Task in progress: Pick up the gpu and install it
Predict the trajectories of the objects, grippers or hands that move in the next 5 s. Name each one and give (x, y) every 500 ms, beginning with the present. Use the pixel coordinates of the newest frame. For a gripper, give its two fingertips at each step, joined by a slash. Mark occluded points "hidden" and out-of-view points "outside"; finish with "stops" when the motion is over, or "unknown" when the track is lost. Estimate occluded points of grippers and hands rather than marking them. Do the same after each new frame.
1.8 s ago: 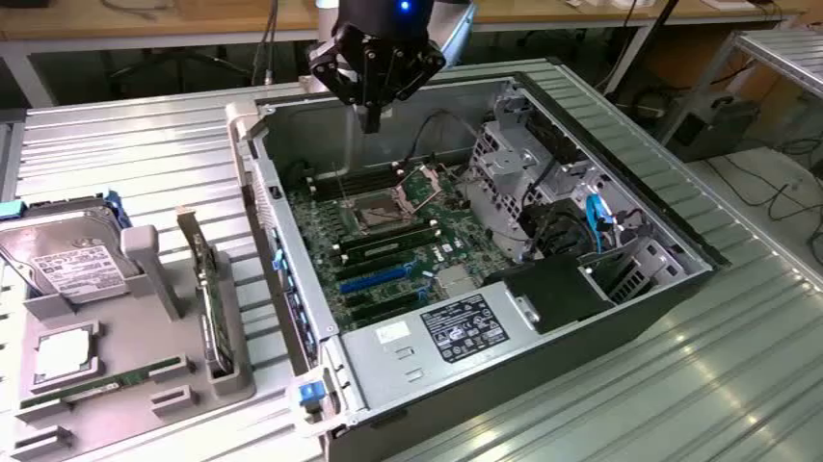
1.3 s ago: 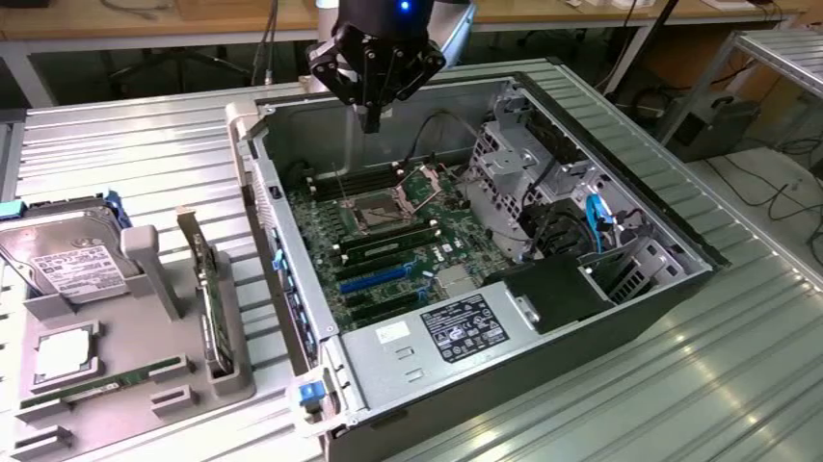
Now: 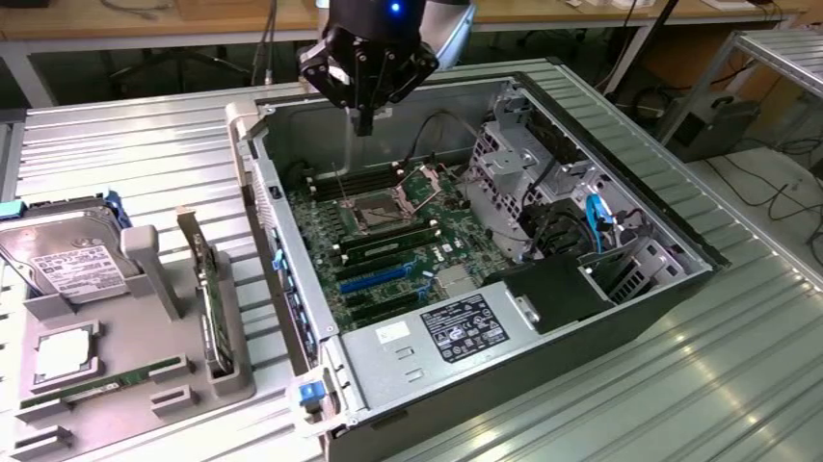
gripper: (363, 130)/(363, 130) (349, 139)/(348, 139) (331, 150)/(330, 150) (317, 159)/(316, 159) (294, 175)/(294, 175) (281, 185)/(280, 185) (260, 195)/(259, 195) (234, 207)/(233, 207) (208, 218)/(207, 218) (188, 230)/(187, 230) (188, 231)/(187, 231)

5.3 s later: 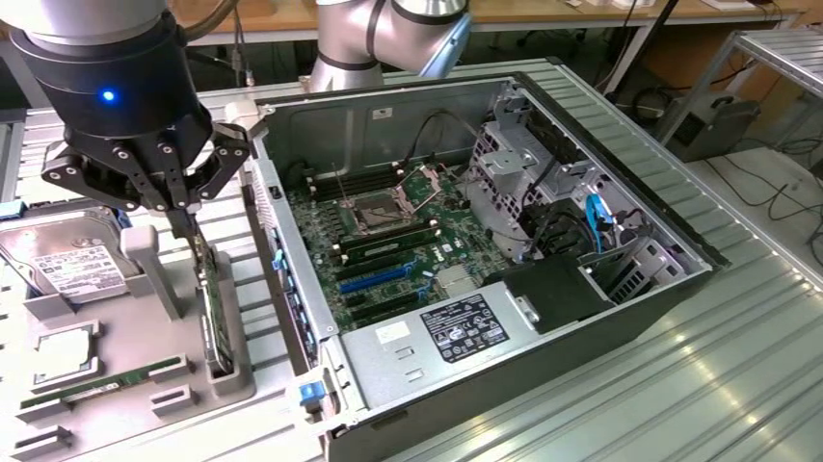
gripper: (188, 231)/(187, 231) (188, 231)/(187, 231) (192, 230)/(184, 232) (205, 230)/(172, 236) (203, 242)/(163, 250) (201, 253)/(161, 261) (203, 261)/(165, 269) (206, 267)/(168, 275) (208, 273)/(171, 280) (210, 278)/(174, 285) (212, 283)/(176, 290)

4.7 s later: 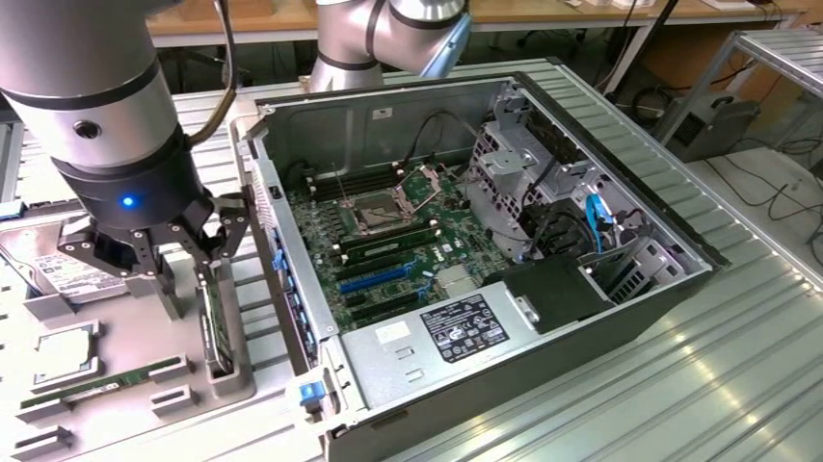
gripper: (211, 280)/(175, 287) (213, 285)/(177, 292) (214, 290)/(180, 297) (215, 290)/(180, 297) (218, 292)/(184, 300) (218, 298)/(185, 306) (220, 304)/(188, 311) stops

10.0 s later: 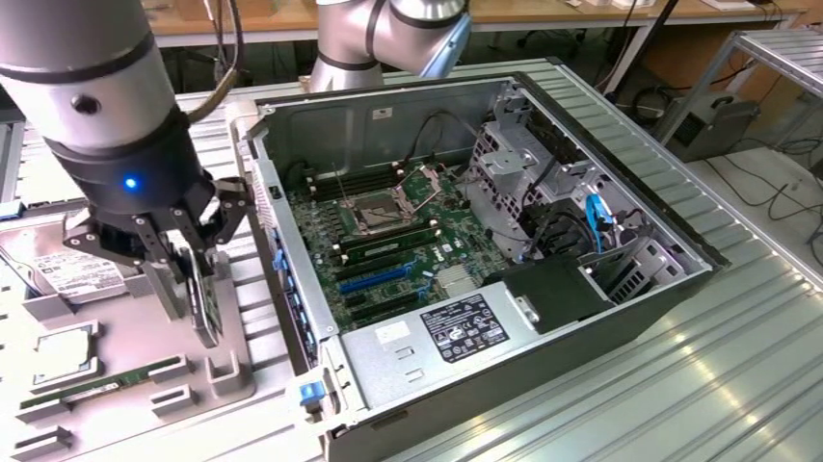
graphics card with metal bracket: (195, 272) (198, 257) (200, 242) (202, 227) (228, 214) (253, 201) (279, 188) (308, 182) (338, 182) (369, 181) (400, 181)
gripper: (205, 271)/(187, 276) (200, 254)/(181, 259) (202, 239)/(181, 244) (213, 222)/(191, 227) (235, 200)/(213, 205) (261, 179)/(238, 184) (289, 171)/(267, 175) (323, 165)/(302, 169) (349, 165)/(329, 169) (373, 168)/(355, 171) (402, 169)/(385, 172)

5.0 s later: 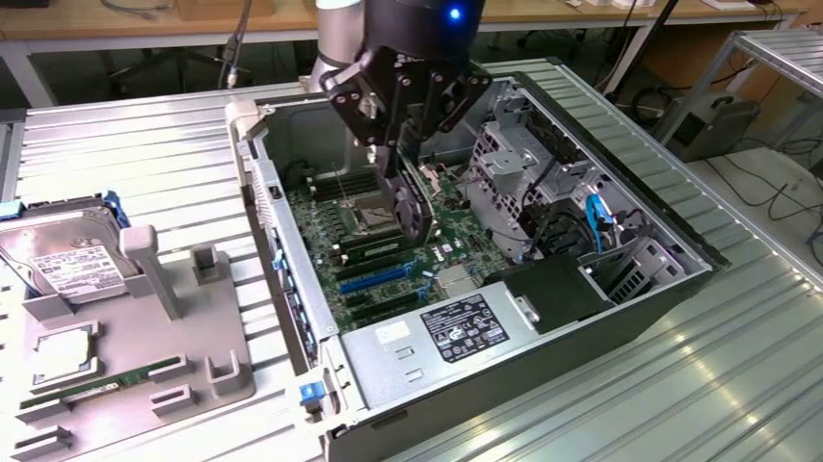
graphics card with metal bracket: (400, 181) (408, 181) (416, 180) (423, 180) (428, 180) (428, 180) (428, 180) (428, 179) (426, 178) stops
gripper: (402, 169)/(385, 172) (423, 170)/(407, 173) (439, 170)/(424, 173) stops

